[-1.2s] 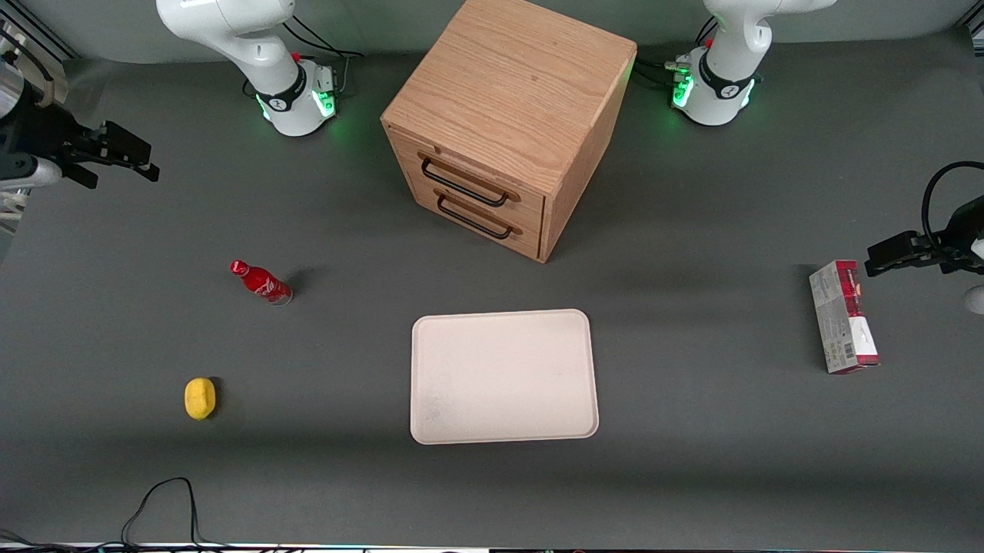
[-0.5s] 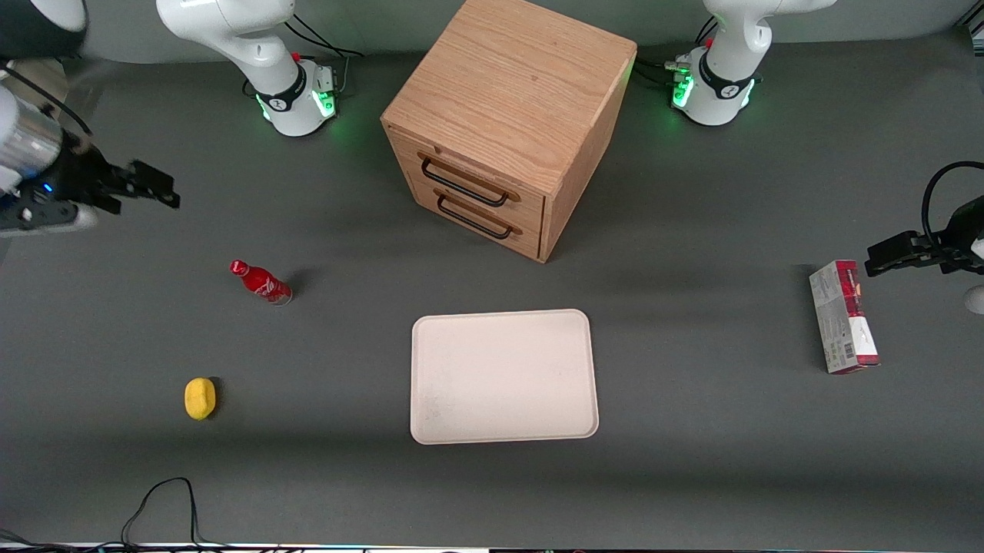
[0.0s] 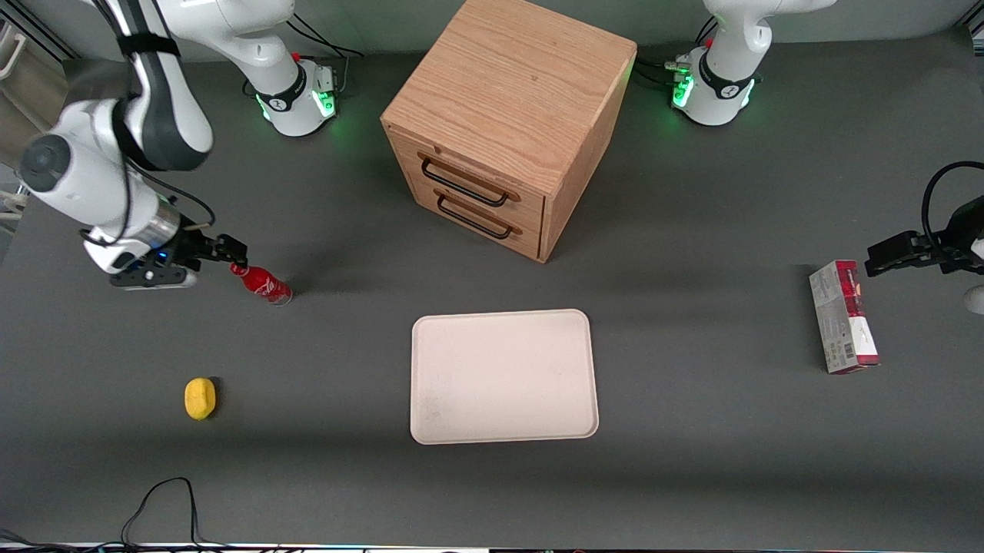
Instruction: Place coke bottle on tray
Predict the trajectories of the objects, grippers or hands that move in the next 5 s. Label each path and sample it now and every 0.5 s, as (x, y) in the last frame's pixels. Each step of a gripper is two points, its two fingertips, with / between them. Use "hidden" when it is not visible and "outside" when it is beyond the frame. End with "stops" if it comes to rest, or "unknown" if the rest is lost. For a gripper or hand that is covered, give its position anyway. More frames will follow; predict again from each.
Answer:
red coke bottle: (263, 283) (263, 283) (263, 285) (262, 295) (275, 317) (386, 375) (406, 389) (425, 402) (432, 407) stops
gripper: (199, 267)/(243, 264) (224, 276)/(264, 273) (240, 276)/(255, 275) (233, 288)/(249, 286) (234, 307)/(253, 304) (361, 370)/(378, 365) (415, 394)/(431, 388) (413, 398)/(428, 391) (396, 404)/(438, 388) (333, 370)/(383, 360) (180, 251)/(230, 253)

